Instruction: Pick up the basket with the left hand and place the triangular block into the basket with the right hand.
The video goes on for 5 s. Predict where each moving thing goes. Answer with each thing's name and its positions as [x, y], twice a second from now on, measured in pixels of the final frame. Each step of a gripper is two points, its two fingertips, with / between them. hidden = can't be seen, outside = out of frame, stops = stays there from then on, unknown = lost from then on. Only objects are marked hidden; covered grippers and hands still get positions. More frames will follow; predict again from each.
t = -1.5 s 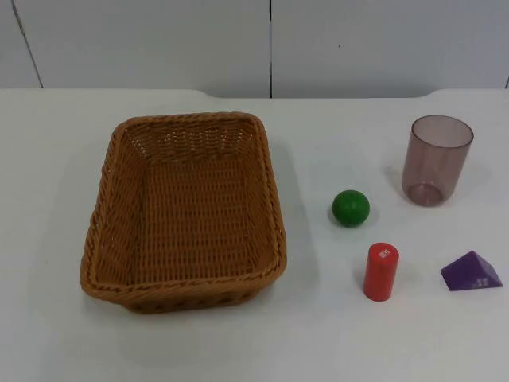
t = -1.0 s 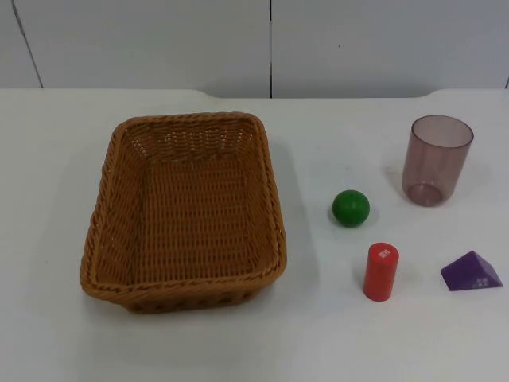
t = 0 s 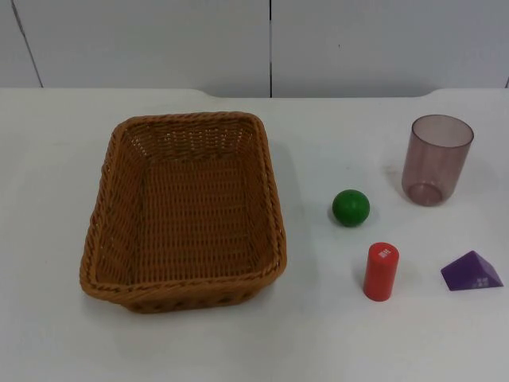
brown wicker basket: [186, 211] [186, 211] [186, 211] [186, 211] [186, 211] [197, 189] [215, 154] [233, 118] [269, 93] [276, 89] [276, 89]
robot's left gripper: outside outside/[76, 59] [93, 118]/[165, 126] [91, 191]/[158, 193] [106, 216]/[171, 209] [120, 231]/[156, 228] [136, 230]/[146, 229] [158, 149]/[167, 145] [191, 99]/[200, 93] [198, 103]/[208, 98] [198, 103]/[208, 98]

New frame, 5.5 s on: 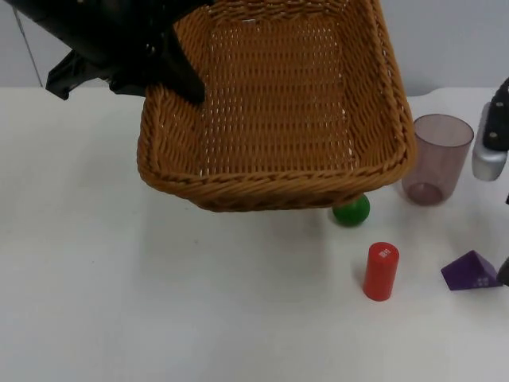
purple triangular block: [472, 272] [472, 272] [472, 272] [469, 255] [480, 187] [498, 62] hidden hidden [270, 45] [270, 70] [270, 80]
robot's right gripper: outside [487, 303]/[487, 251] [488, 317]/[483, 276] [480, 297]/[481, 279] [499, 231]/[507, 215] outside outside [293, 25]/[314, 14] [268, 82]/[287, 70] [251, 91]/[301, 57] outside

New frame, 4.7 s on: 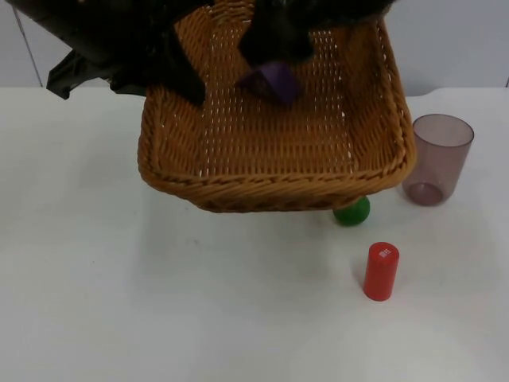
brown wicker basket: [276, 90] [276, 90] [276, 90] [253, 112] [248, 208] [257, 226] [253, 232] stops
purple triangular block: [270, 80] [270, 80] [270, 80] [251, 104] [247, 204] [257, 220] [258, 226] stops
robot's left gripper: [198, 101]/[207, 96] [198, 101]/[207, 96] [198, 101]/[207, 96] [180, 124]/[189, 120] [187, 214]/[195, 212] [193, 231]/[202, 229] [170, 230]/[234, 210] [106, 100]/[179, 96] outside outside outside
robot's right gripper: [252, 57]/[308, 22] outside outside outside outside outside outside outside outside outside outside

